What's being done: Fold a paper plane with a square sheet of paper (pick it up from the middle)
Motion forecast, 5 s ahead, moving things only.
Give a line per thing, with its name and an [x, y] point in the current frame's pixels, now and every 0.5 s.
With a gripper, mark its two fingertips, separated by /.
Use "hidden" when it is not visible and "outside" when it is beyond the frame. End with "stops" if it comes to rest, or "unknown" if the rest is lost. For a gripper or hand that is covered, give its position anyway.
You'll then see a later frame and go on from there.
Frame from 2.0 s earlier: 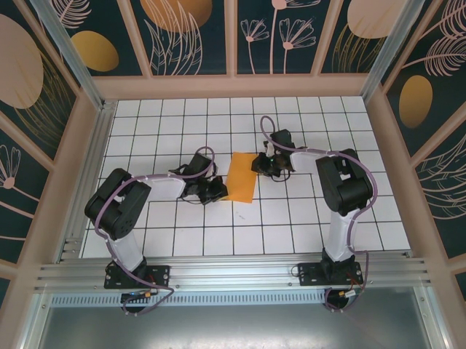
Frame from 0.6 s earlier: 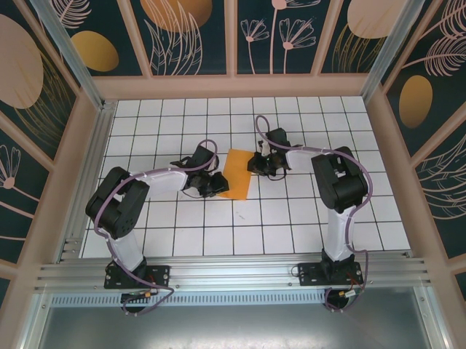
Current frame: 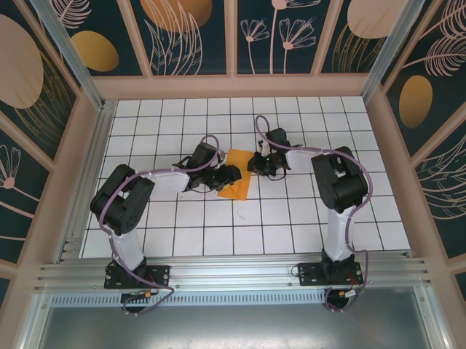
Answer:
robot's left gripper: [233, 183]/[241, 178] [241, 182]/[246, 178] [240, 181]/[241, 179] [240, 180]/[241, 179] [240, 180]/[240, 180] [240, 180]/[240, 180] [230, 183]/[234, 180] [228, 187]/[230, 185] [228, 187]/[231, 185] [232, 180]/[235, 178] [240, 177]/[241, 176]
robot's right gripper: [248, 170]/[250, 170] [248, 170]/[250, 171] [248, 170]/[252, 172] [245, 174]/[250, 176] [243, 176]/[248, 178] [244, 178]/[245, 178] [247, 176]/[248, 176] stops

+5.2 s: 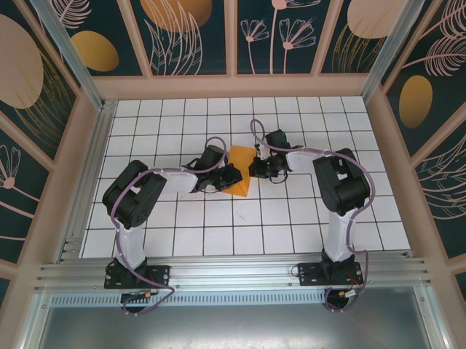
robot's left gripper: [240, 179]/[241, 179] [240, 181]/[241, 180] [239, 182]/[241, 181] [239, 182]/[241, 181] [239, 182]/[240, 181] [239, 182]/[240, 182] [239, 182]/[239, 182] [239, 182]/[239, 182] [239, 182]/[240, 181] [231, 173]/[232, 172] [225, 165]/[226, 164]
robot's right gripper: [250, 174]/[250, 174] [250, 174]/[250, 174] [250, 173]/[250, 173] [252, 165]/[255, 165] [245, 183]/[245, 183] [244, 189]/[245, 189] [247, 194]/[247, 194] stops

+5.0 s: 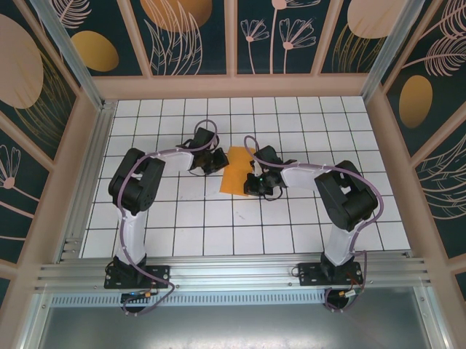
robot's left gripper: [225, 165]/[226, 164] [223, 162]/[225, 161] [233, 174]/[234, 174] [234, 174]/[234, 174] [234, 174]/[235, 174] [234, 174]/[235, 174] [231, 164]/[237, 160] [225, 175]/[231, 170] [225, 180]/[233, 173] [228, 173]/[234, 164] [230, 172]/[236, 162]
robot's right gripper: [247, 193]/[247, 193] [246, 193]/[247, 193] [247, 193]/[247, 193] [245, 186]/[245, 186] [241, 184]/[241, 184] [253, 201]/[254, 201] [257, 169]/[267, 172] [242, 167]/[252, 169] [242, 167]/[243, 167] stops

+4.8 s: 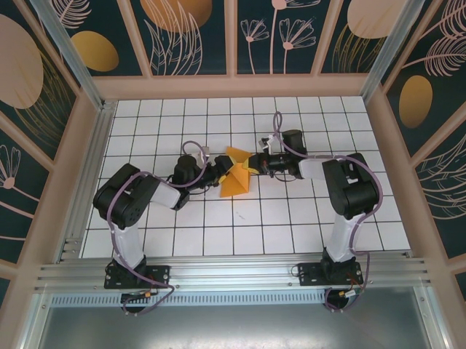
orange paper sheet: [237, 171] [236, 170] [235, 169] [229, 166] [216, 162] [192, 159] [214, 173] [228, 169] [236, 171] stops
robot's left gripper: [228, 172]/[235, 162] [232, 167]/[236, 160] [233, 165]/[235, 162] [233, 167]/[234, 167] [215, 147]/[215, 147] [202, 153]/[202, 153] [234, 175]/[236, 175] [243, 179]/[253, 181] [232, 150]/[249, 147] [219, 169]/[228, 164] [225, 175]/[230, 173]
robot's right gripper: [243, 166]/[243, 166] [244, 166]/[244, 166] [246, 166]/[246, 166] [246, 166]/[247, 167] [259, 148]/[271, 156] [278, 151]/[294, 160] [291, 149]/[306, 161] [295, 150]/[309, 162] [269, 154]/[284, 162] [250, 175]/[263, 182] [249, 178]/[262, 185]

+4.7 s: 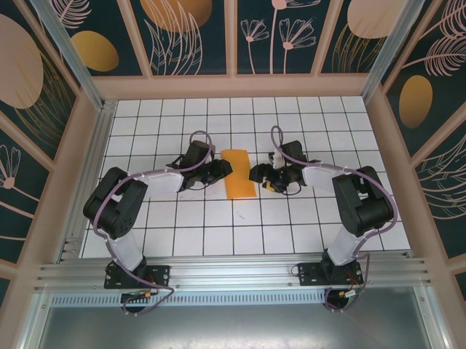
robot's right gripper: [249, 179]/[263, 186] [248, 179]/[262, 186] [245, 183]/[257, 189] [243, 176]/[256, 181] [241, 178]/[255, 183] [240, 181]/[253, 186] [240, 191]/[249, 195] [243, 191]/[249, 194] [250, 191]/[250, 192] [258, 198]/[259, 199] [254, 192]/[255, 193]

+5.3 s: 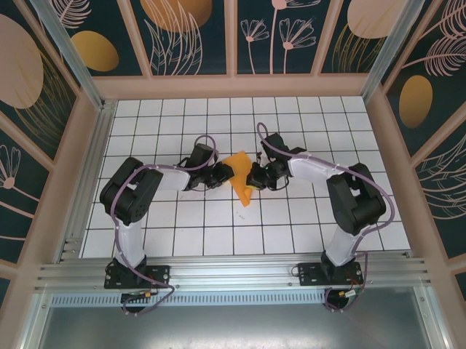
robot's left gripper: [230, 178]/[233, 175] [230, 178]/[233, 175] [230, 178]/[233, 175] [230, 178]/[233, 175] [230, 178]/[233, 175] [230, 178]/[233, 176] [230, 178]/[233, 176] [230, 177]/[233, 175] [230, 178]/[233, 176] [231, 181]/[233, 180] [234, 185]/[236, 184]
robot's right gripper: [248, 186]/[248, 186] [243, 183]/[243, 184] [242, 185]/[242, 185] [240, 185]/[241, 186] [239, 185]/[239, 185] [239, 185]/[239, 185] [240, 185]/[240, 185] [236, 182]/[242, 186] [239, 185]/[241, 186] stops

